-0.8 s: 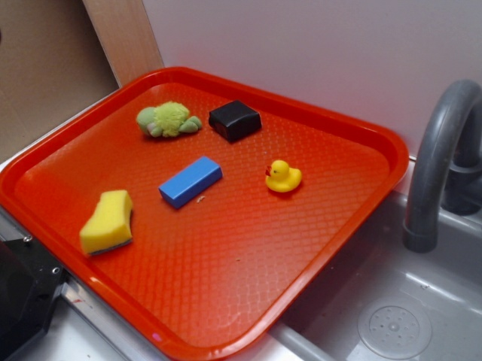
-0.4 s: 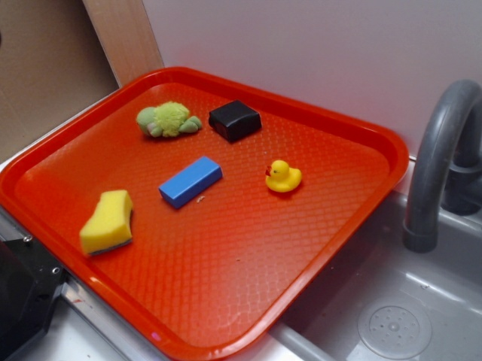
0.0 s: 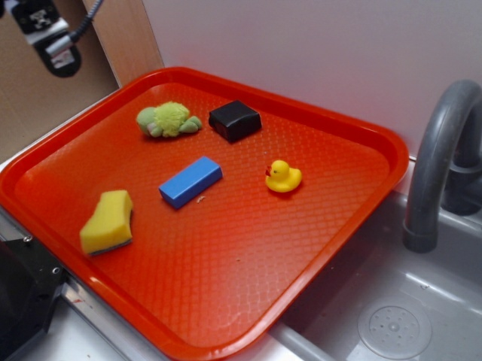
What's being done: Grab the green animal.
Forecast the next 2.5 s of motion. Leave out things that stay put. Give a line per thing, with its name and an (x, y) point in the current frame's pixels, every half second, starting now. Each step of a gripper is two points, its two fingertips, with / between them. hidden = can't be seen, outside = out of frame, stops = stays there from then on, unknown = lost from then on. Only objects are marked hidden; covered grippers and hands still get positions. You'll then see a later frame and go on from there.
green plush turtle: (168, 120) (168, 120) (168, 120) (158, 117) (149, 114) (139, 110)
black robot gripper: (68, 74)/(0, 15) (111, 89)/(58, 38) (162, 126)/(126, 79) (165, 128)/(134, 88) (168, 129)/(143, 98) (170, 130)/(151, 107)

